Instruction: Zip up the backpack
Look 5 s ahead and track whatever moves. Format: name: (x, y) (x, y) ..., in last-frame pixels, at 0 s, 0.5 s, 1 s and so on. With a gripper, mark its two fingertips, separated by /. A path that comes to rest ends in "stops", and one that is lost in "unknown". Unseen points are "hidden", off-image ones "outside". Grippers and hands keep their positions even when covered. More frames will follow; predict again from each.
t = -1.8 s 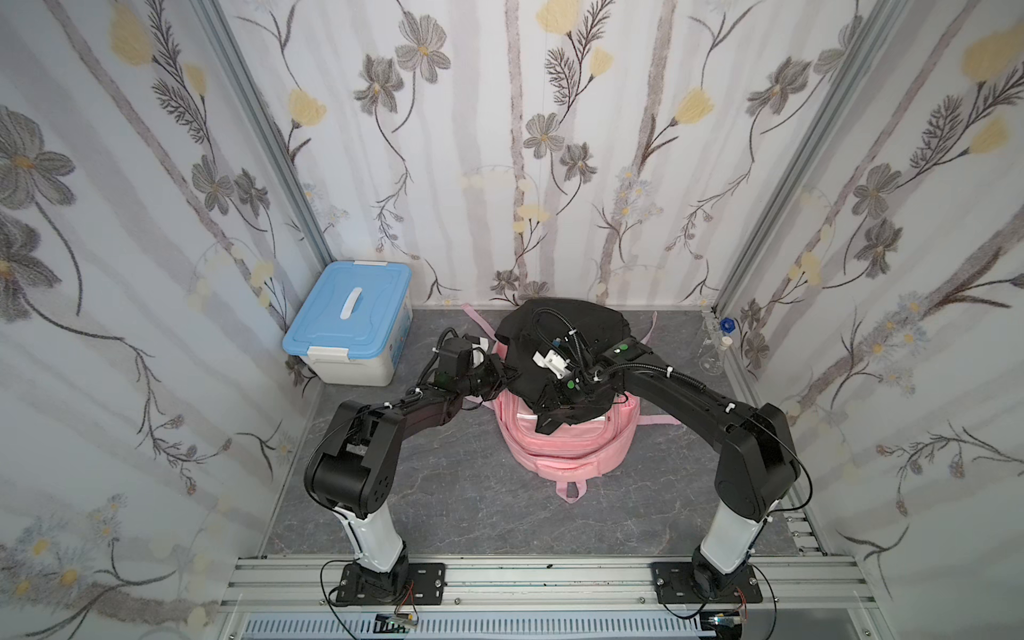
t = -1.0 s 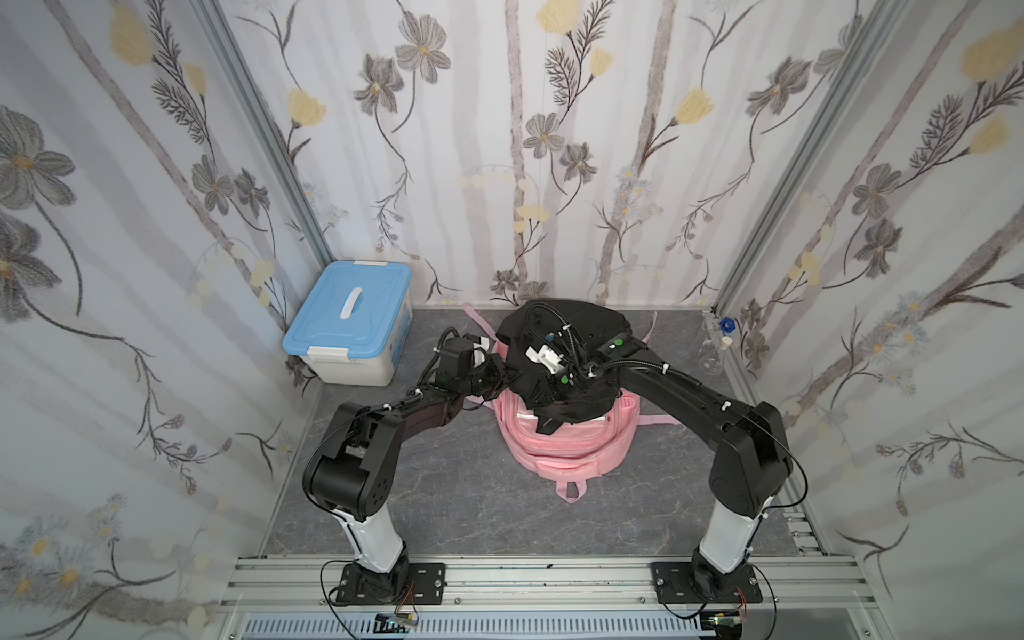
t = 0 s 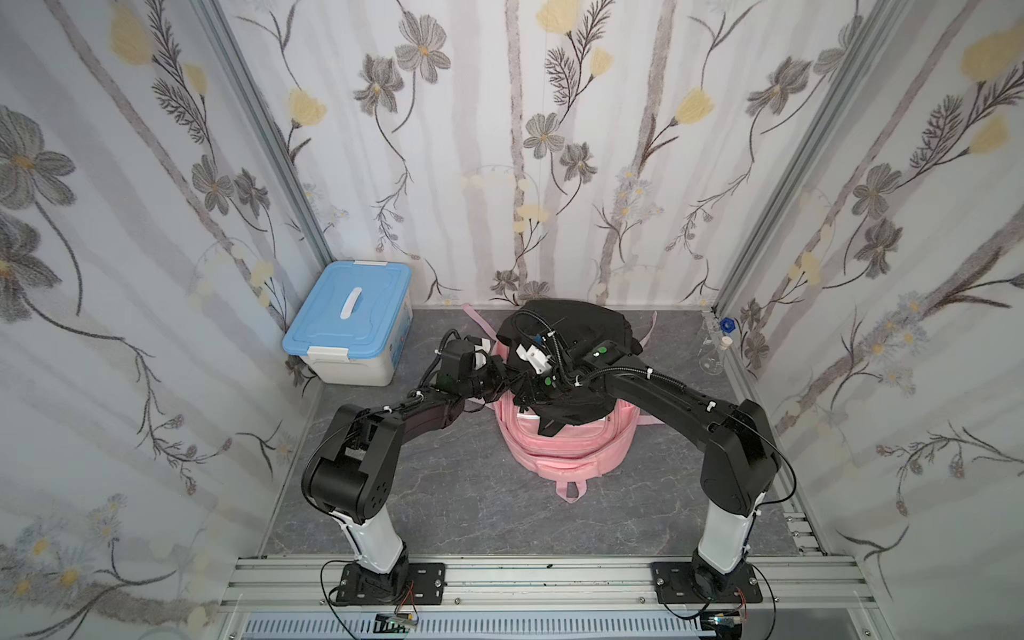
robot's left gripper: (524, 373)/(525, 372) (523, 374)/(524, 373) (514, 374)/(514, 374) (502, 382)/(503, 382) (528, 405)/(545, 391) (523, 389)/(538, 373) (517, 382)/(528, 369) (518, 376)/(530, 361) (528, 369)/(530, 366) stops
robot's right gripper: (515, 402)/(515, 402) (508, 400)/(509, 400) (499, 400)/(499, 400) (504, 401)/(504, 401) (548, 399)/(548, 399) (557, 402)/(557, 402) (558, 399)/(558, 399) (557, 396)/(557, 396) (557, 396)/(558, 396) (545, 398)/(545, 398) (539, 400)/(539, 400)

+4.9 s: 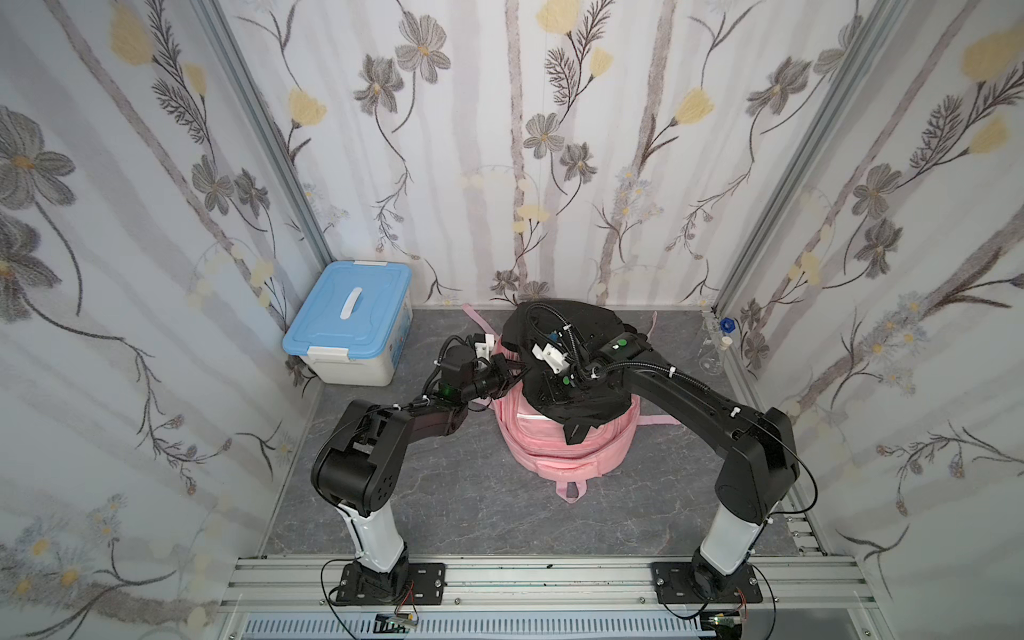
robot's left gripper: (530, 366)/(530, 365) (521, 377)/(521, 377) (515, 404)/(535, 386) (533, 395)/(548, 374) (544, 381)/(549, 369) (548, 371)/(548, 371) (548, 372)/(548, 371) (547, 370)/(547, 370) (538, 382)/(549, 362) (537, 363)/(540, 350) (539, 359)/(539, 359)
robot's right gripper: (536, 402)/(536, 402) (555, 394)/(555, 394) (562, 397)/(563, 397) (564, 397)/(564, 397) (561, 396)/(561, 396) (558, 397)/(558, 397) (539, 406)/(539, 406) (526, 401)/(527, 401) (541, 391)/(541, 391) (546, 391)/(546, 391) (538, 389)/(538, 389)

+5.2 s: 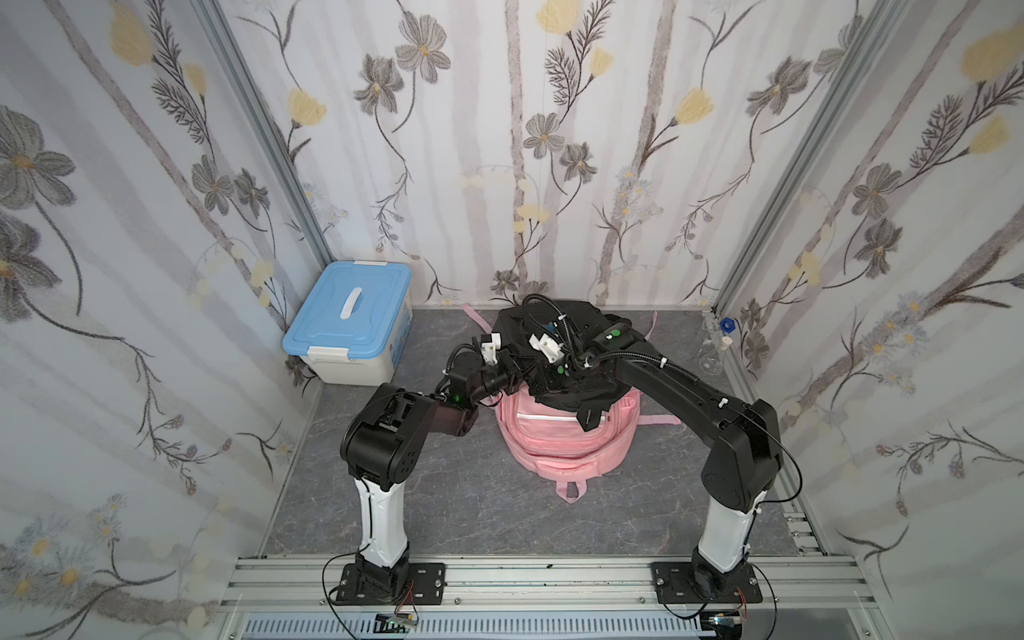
black backpack: (562, 354) (557, 357) (538, 358) (558, 357) (558, 355) (558, 353) (558, 349) (566, 353) stops
robot's left gripper: (539, 358)/(539, 358) (535, 361)/(535, 361) (528, 374)/(529, 374) (548, 395)/(565, 383) (524, 396)/(545, 379) (544, 400)/(556, 377) (550, 386)/(558, 364) (561, 366)/(563, 359) stops
robot's right gripper: (530, 392)/(531, 392) (521, 390)/(521, 390) (542, 392)/(543, 392) (585, 391)/(585, 391) (606, 404)/(607, 404) (602, 397)/(602, 397) (599, 396)/(600, 396) (595, 406)/(596, 406) (590, 407)/(591, 407) (570, 403)/(571, 403) (560, 399)/(561, 399)

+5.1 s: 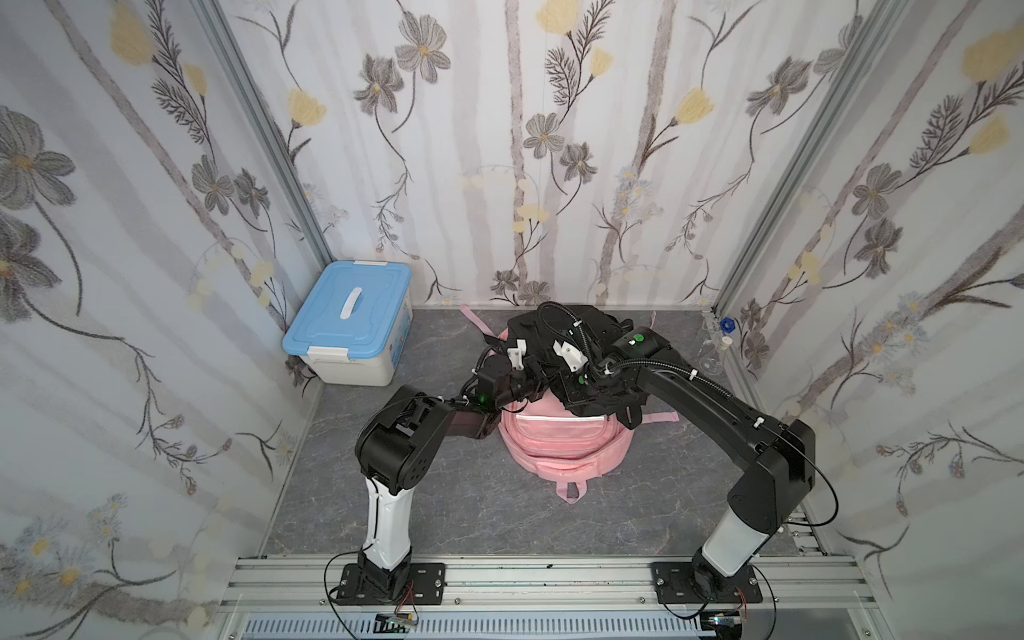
black backpack: (570, 357) (549, 354) (544, 363) stops
robot's left gripper: (564, 366)/(564, 366) (540, 367)/(541, 367) (529, 396)/(548, 379) (544, 415)/(560, 393) (553, 410)/(563, 393) (557, 395)/(558, 394) stops
robot's right gripper: (560, 398)/(561, 398) (555, 404)/(555, 404) (572, 406)/(573, 406) (568, 408)/(569, 408) (570, 412)/(570, 413) (574, 415)/(574, 416) (563, 425)/(563, 425) (550, 425)/(551, 425) (545, 429)/(547, 429) (575, 410)/(596, 412) (592, 393)/(609, 406)

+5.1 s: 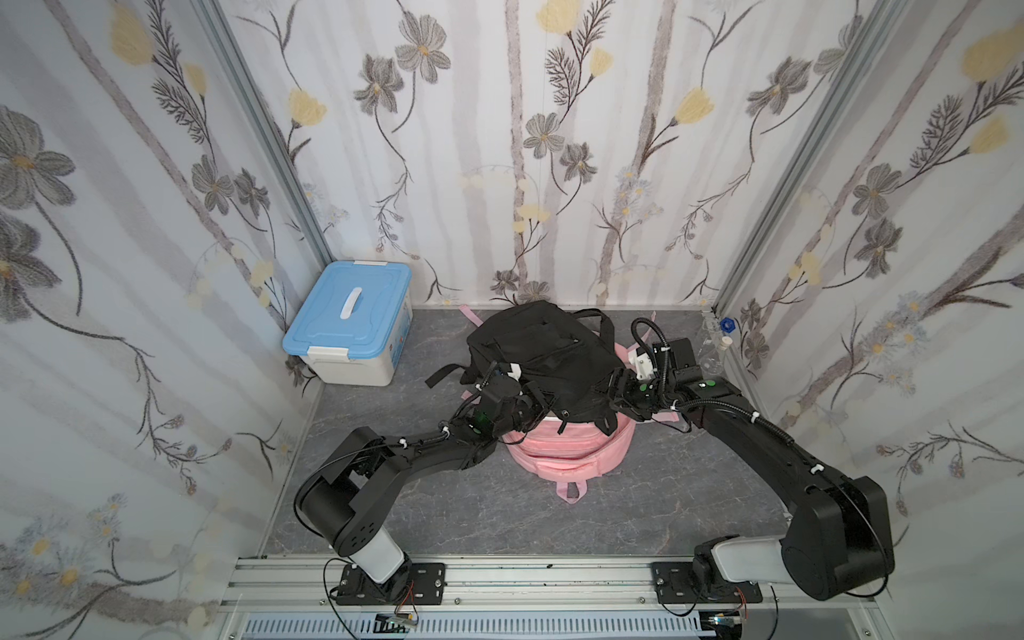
robot's left gripper: (556, 395)/(557, 394) (551, 393)/(552, 392) (555, 401)/(562, 395) (532, 411)/(547, 389) (531, 387)/(541, 367) (536, 365)/(536, 364) (540, 363)/(540, 362) stops
robot's right gripper: (591, 390)/(609, 404) (589, 386)/(590, 387) (586, 365)/(587, 366) (590, 364)/(590, 365) (596, 361)/(597, 361) (595, 360)/(595, 360) (591, 364)/(607, 369) (577, 382)/(587, 385) (579, 393)/(589, 395) (576, 393)/(585, 396) (577, 389)/(580, 390)

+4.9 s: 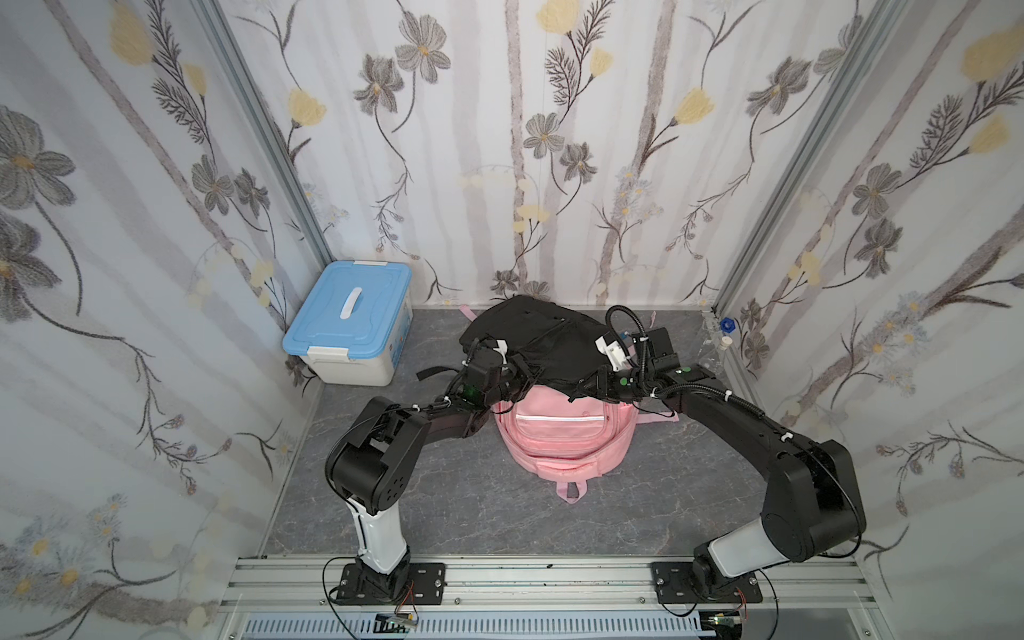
black backpack: (536, 346) (537, 346) (539, 346) (540, 347) (539, 348) (540, 348) (542, 348) (537, 350) (525, 352) (515, 353) (514, 360)
robot's left gripper: (543, 367)/(544, 367) (545, 368)/(545, 367) (545, 369)/(546, 368) (547, 372)/(547, 372) (545, 374)/(545, 374) (542, 378)/(545, 374) (539, 380)/(540, 379) (542, 377)/(543, 376) (572, 398)/(573, 397) (559, 357)/(591, 349) (557, 317)/(591, 305)
robot's right gripper: (577, 389)/(581, 390) (578, 385)/(578, 385) (577, 392)/(578, 392) (570, 403)/(571, 404) (566, 394)/(566, 394) (559, 389)/(578, 393) (604, 386)/(625, 398) (596, 366)/(602, 370) (583, 329)/(584, 330) (571, 324)/(590, 329) (610, 357)/(634, 361)

